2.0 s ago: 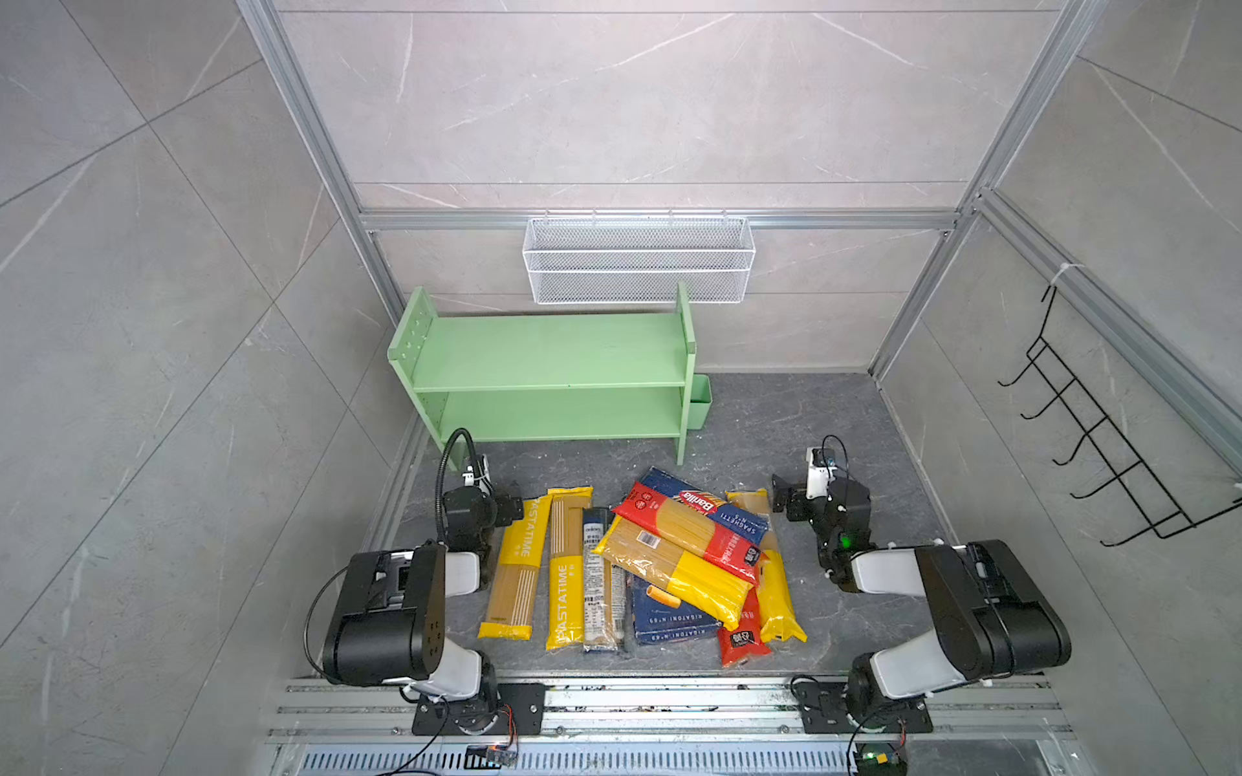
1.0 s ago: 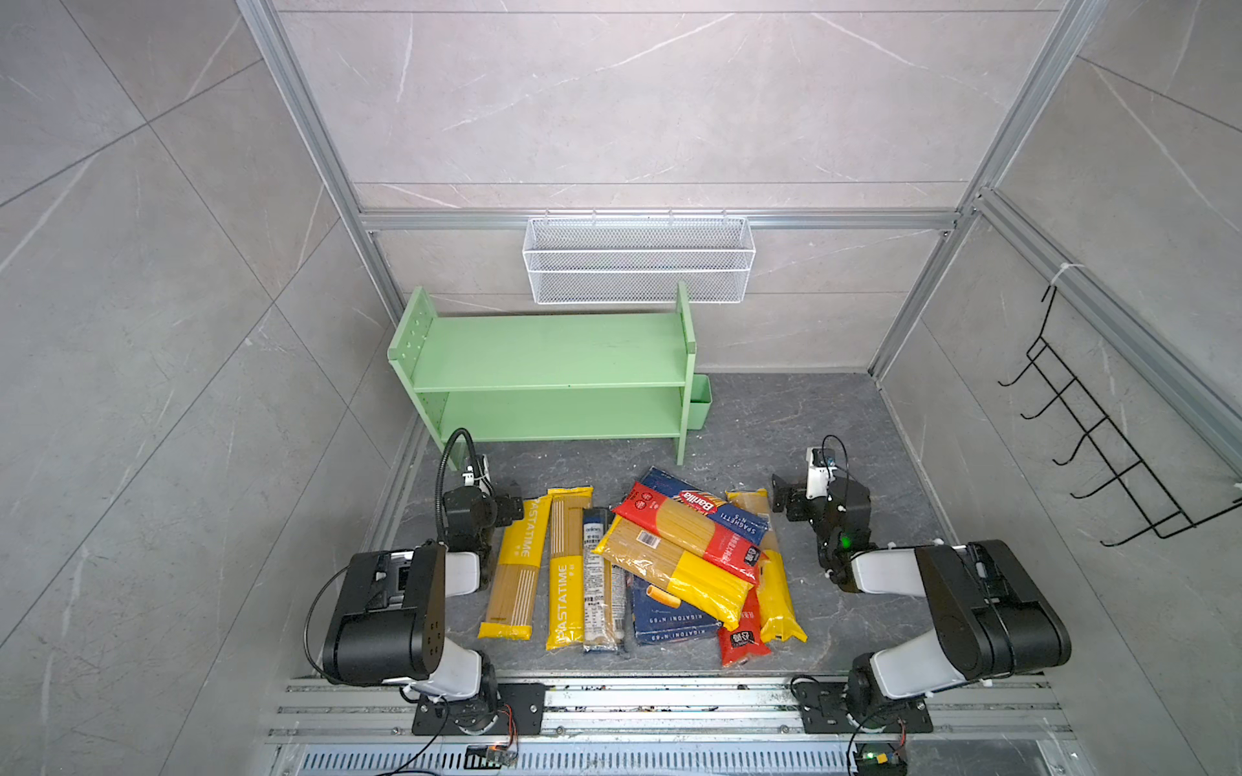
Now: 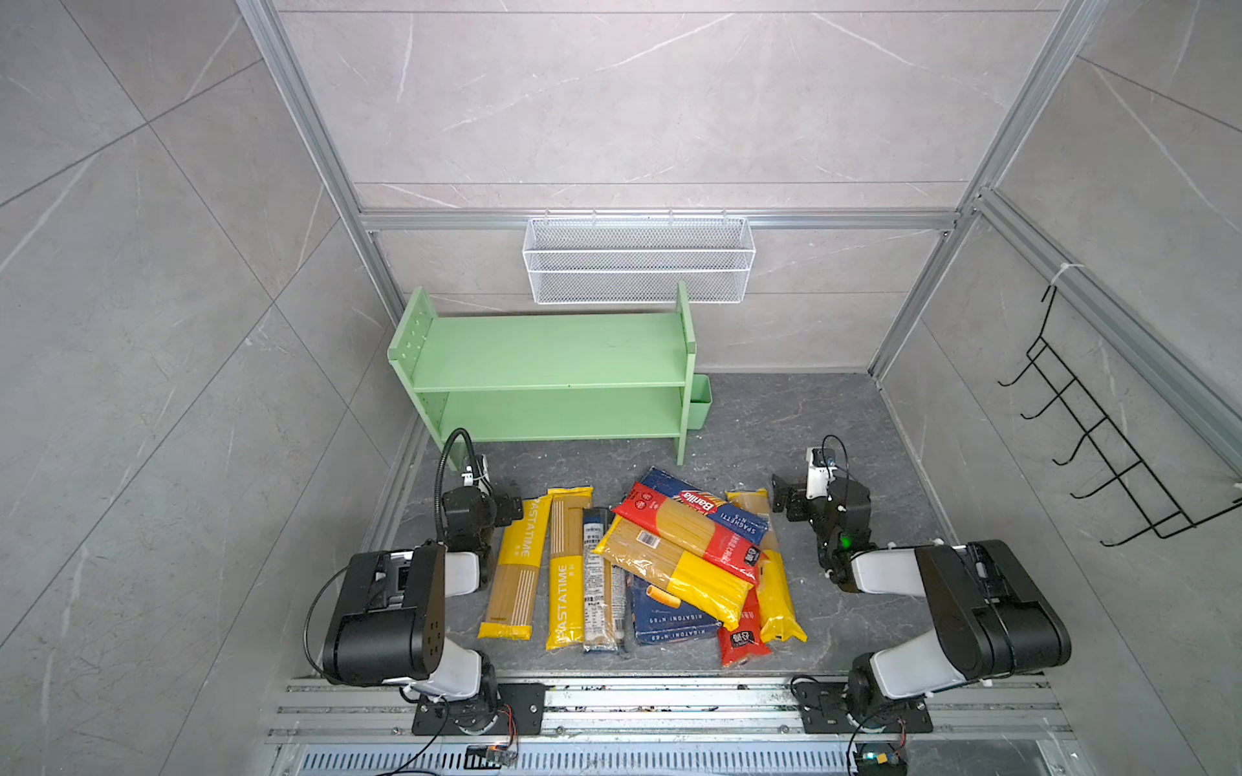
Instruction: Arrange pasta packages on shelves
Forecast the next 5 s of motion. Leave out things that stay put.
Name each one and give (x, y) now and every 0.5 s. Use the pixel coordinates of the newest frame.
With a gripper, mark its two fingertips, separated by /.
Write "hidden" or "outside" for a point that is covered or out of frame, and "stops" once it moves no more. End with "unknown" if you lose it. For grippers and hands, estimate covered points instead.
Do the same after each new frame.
robot's left gripper: (467, 488)/(514, 484) (467, 488)/(514, 484) (467, 488)/(514, 484) (467, 488)/(514, 484) (467, 488)/(514, 484) (467, 488)/(514, 484) (467, 488)/(514, 484) (467, 488)/(514, 484) (467, 488)/(514, 484) (463, 485)/(511, 479) (493, 461)/(544, 463)

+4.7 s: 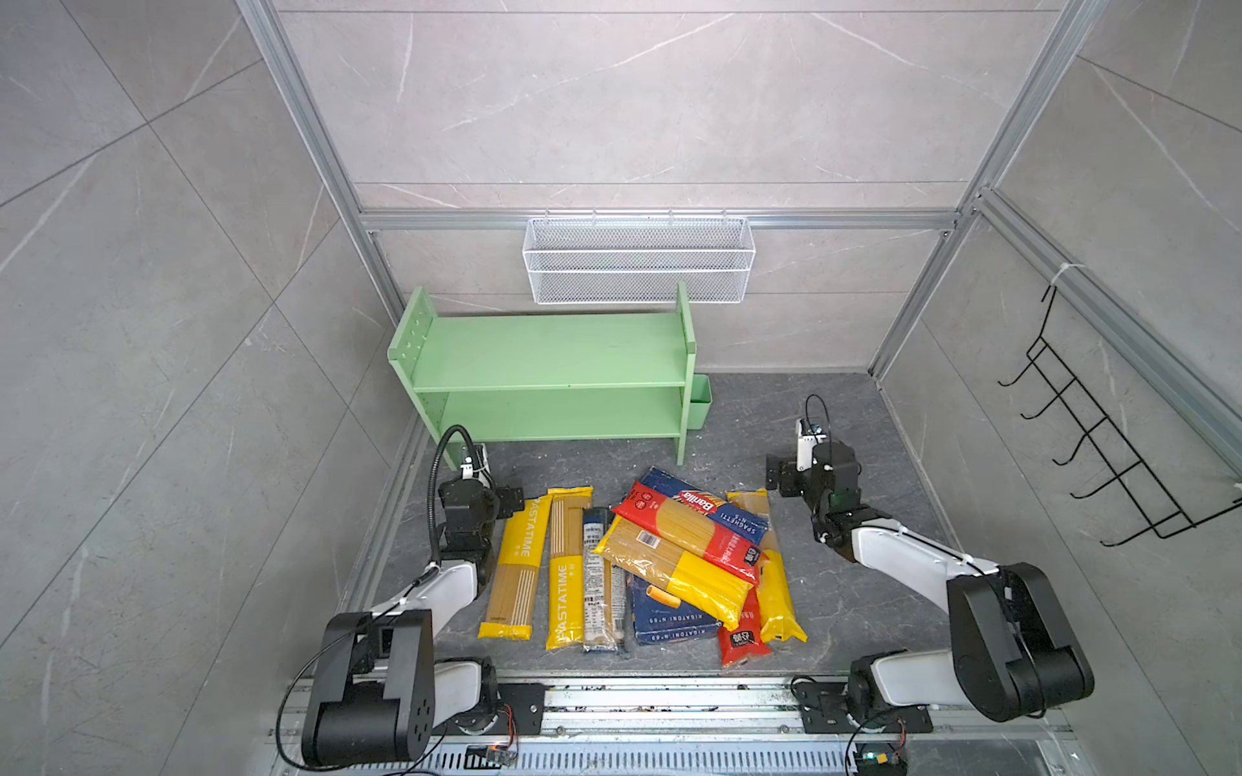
robot's left gripper: (466, 476)/(515, 472) (512, 459)/(563, 465) (520, 465)/(574, 472) (540, 489)/(594, 501) (532, 499)/(586, 509) (522, 518)/(578, 524) stops
robot's right gripper: (768, 458)/(816, 454) (765, 470)/(816, 470) (734, 491)/(786, 487) (698, 506)/(752, 492) (680, 530)/(725, 510) (667, 555)/(711, 526) (695, 542)/(742, 519) (692, 558)/(737, 535) (688, 557)/(726, 538) (691, 553)/(711, 543) (696, 560)/(713, 552)

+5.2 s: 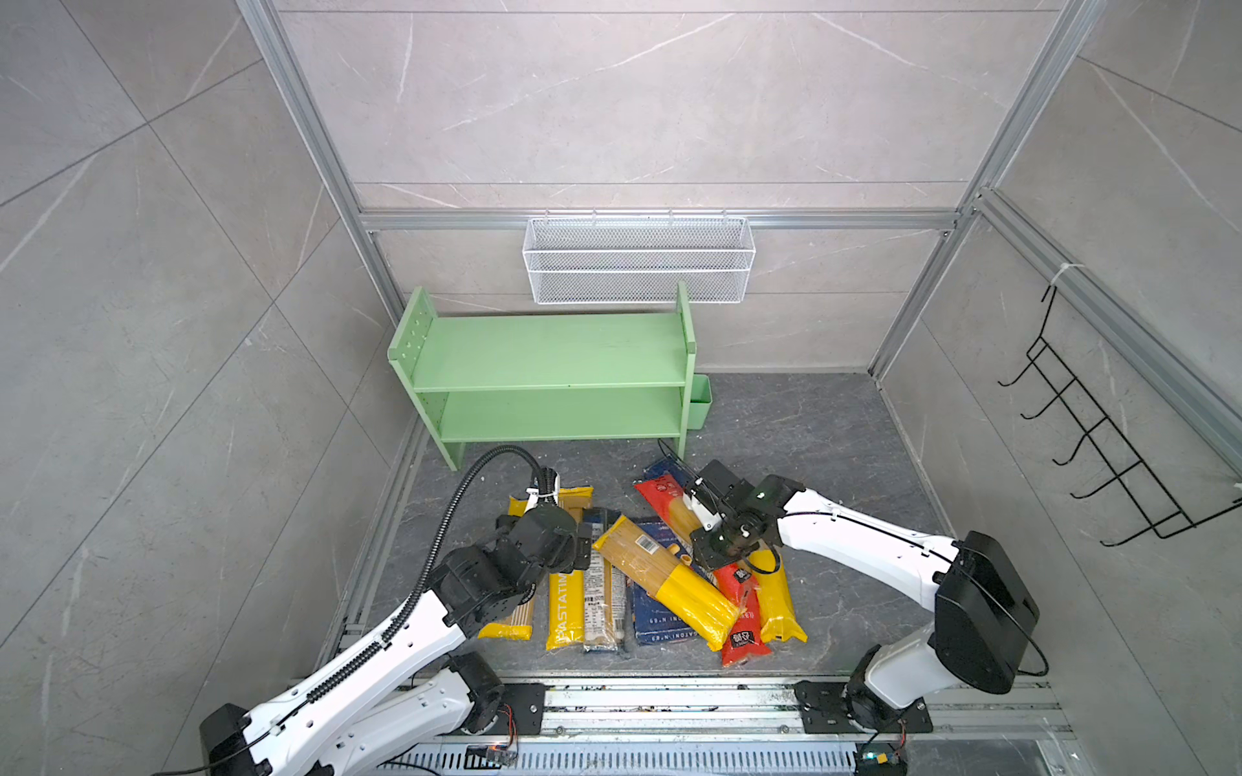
red spaghetti bag: (693, 533) (689, 530) (681, 512) (677, 487) (637, 396) (616, 368) (628, 346) (640, 341) (644, 355) stops
robot's right gripper: (696, 561)/(713, 554) (692, 551)/(706, 546) (684, 534)/(698, 530) (679, 514)/(692, 507) (639, 421)/(655, 414) (618, 396)/(634, 388) (626, 366)/(641, 360) (638, 362)/(653, 358) (642, 360)/(665, 354) (636, 348)/(664, 342) (639, 389)/(671, 377)

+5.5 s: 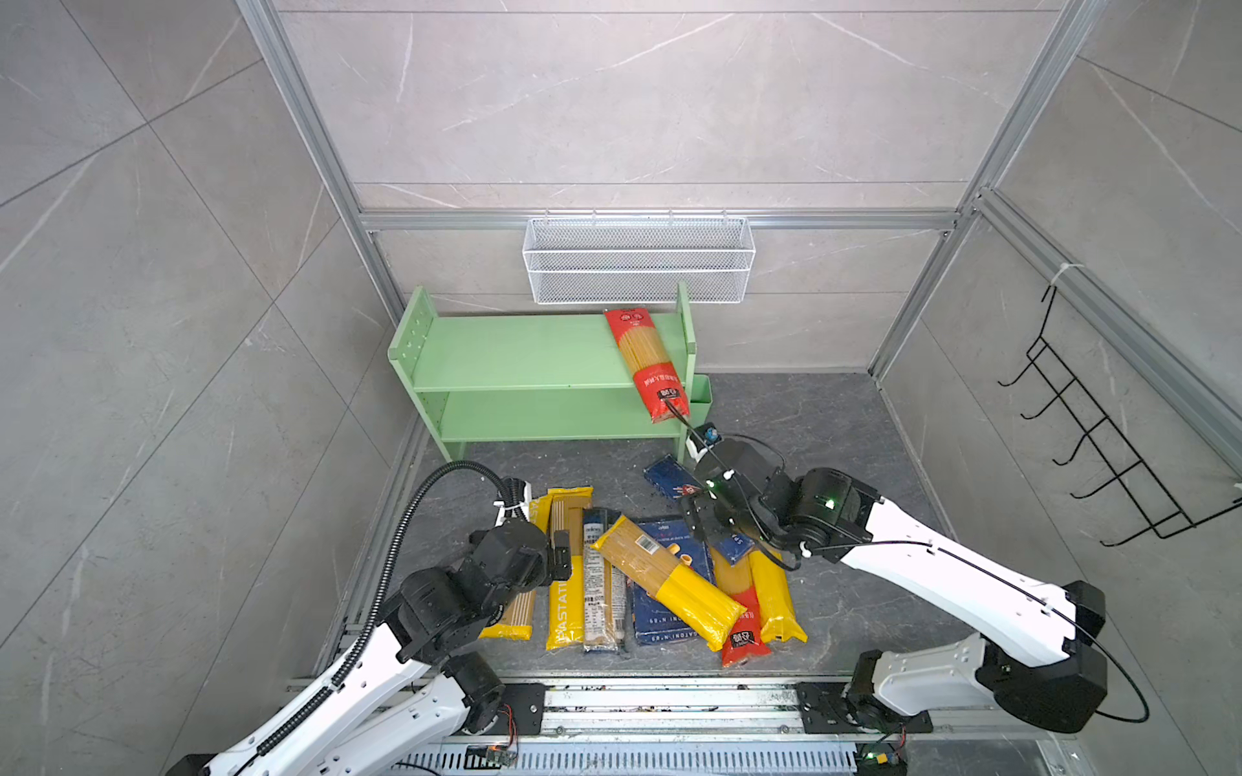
yellow spaghetti bag with barcode: (670, 582) (668, 581) (667, 581) (667, 579) (669, 580) (668, 578) (644, 517) (600, 433) (592, 365) (583, 341) (592, 338)
robot's left gripper: (510, 535)/(567, 535) (521, 550)/(574, 545) (520, 552)/(573, 544) (517, 552)/(570, 543) (517, 553)/(569, 544) (510, 558)/(563, 549) (508, 550)/(563, 541) (520, 530)/(574, 521) (526, 513)/(578, 504) (537, 508)/(587, 500) (542, 510)/(591, 501)
robot's right gripper: (681, 509)/(724, 489) (670, 579)/(711, 555) (662, 604)/(704, 577) (669, 598)/(689, 584) (669, 599)/(687, 588) (669, 600)/(686, 590) (646, 539)/(664, 528) (592, 449)/(611, 438) (593, 387)/(611, 380) (585, 356)/(604, 350) (590, 356)/(613, 349)

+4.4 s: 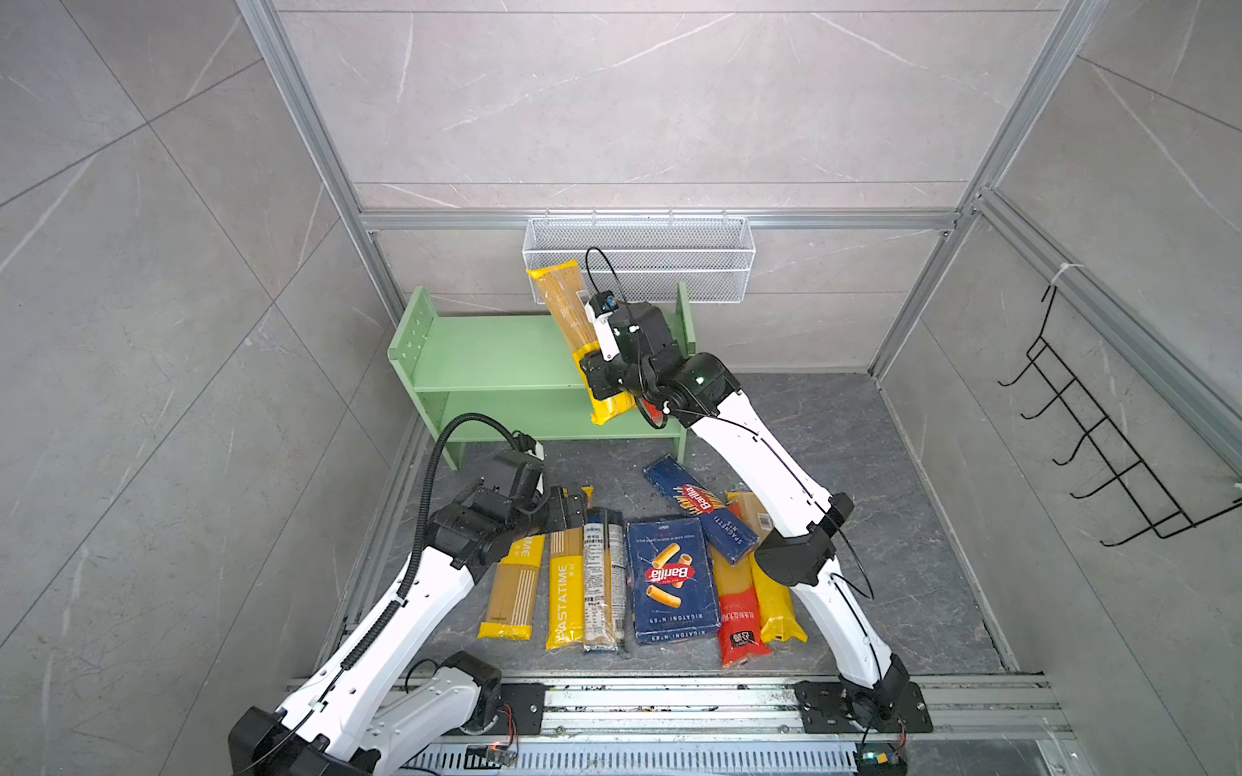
yellow spaghetti bag with barcode: (582, 341) (591, 338) (594, 359) stops
wide blue Barilla rigatoni box: (671, 578) (671, 578) (671, 578) (671, 578) (671, 578) (671, 578) (671, 578) (669, 578) (659, 578) (646, 572) (624, 563)
dark and clear spaghetti bag: (603, 578) (603, 578) (603, 578) (603, 578) (603, 578) (603, 578) (603, 578) (603, 578) (599, 578) (584, 576) (565, 572)
yellow Pastatime spaghetti bag: (567, 566) (567, 566) (567, 566) (567, 566) (567, 566) (567, 566) (567, 566) (567, 566) (564, 566) (554, 565) (539, 563)
robot's left gripper: (536, 508)/(586, 499) (541, 510)/(591, 501) (541, 509)/(590, 501) (527, 512)/(577, 503) (543, 513)/(586, 498) (531, 511)/(577, 493) (546, 509)/(594, 495) (579, 528)/(629, 522) (596, 587)/(648, 585) (579, 603)/(629, 596) (579, 605)/(628, 597)
robot's right gripper: (583, 361)/(601, 354) (592, 355)/(612, 348) (583, 342)/(616, 333) (582, 355)/(622, 339) (664, 485)/(702, 472) (690, 555)/(727, 548) (702, 581)/(737, 578) (689, 603)/(723, 601) (664, 609)/(695, 609) (640, 602)/(680, 603) (620, 586)/(654, 589)

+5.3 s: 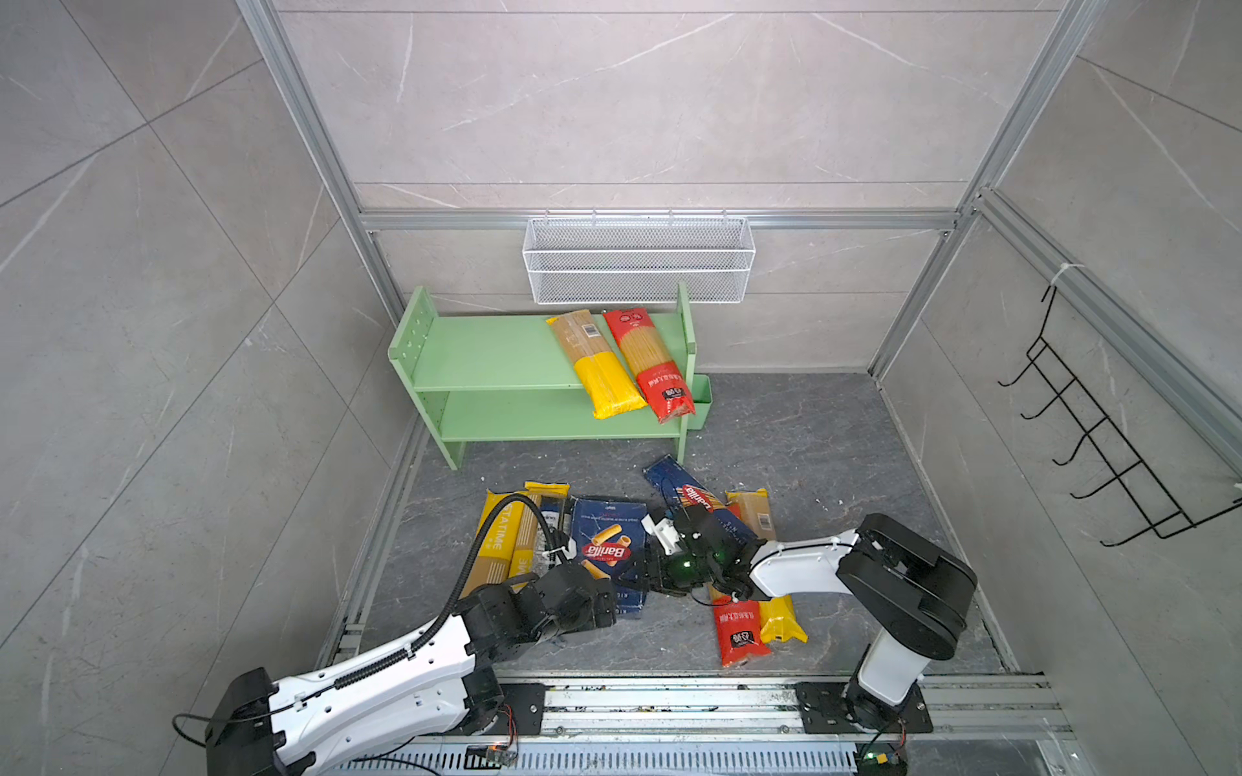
robot's left gripper: (566, 606)/(615, 597) (541, 602)/(592, 590) (548, 597)/(597, 580) (561, 600)/(607, 583) (567, 608)/(611, 590) (567, 609)/(610, 590) (575, 607)/(616, 588) (579, 609)/(616, 588) (593, 608)/(623, 584) (595, 602)/(620, 580) (597, 596)/(620, 575)
robot's right gripper: (615, 581)/(640, 585) (626, 578)/(639, 583) (643, 578)/(654, 584) (649, 579)/(660, 587) (650, 579)/(659, 587) (648, 573)/(655, 582) (653, 562)/(660, 573) (656, 558)/(662, 570) (658, 552)/(664, 564) stops

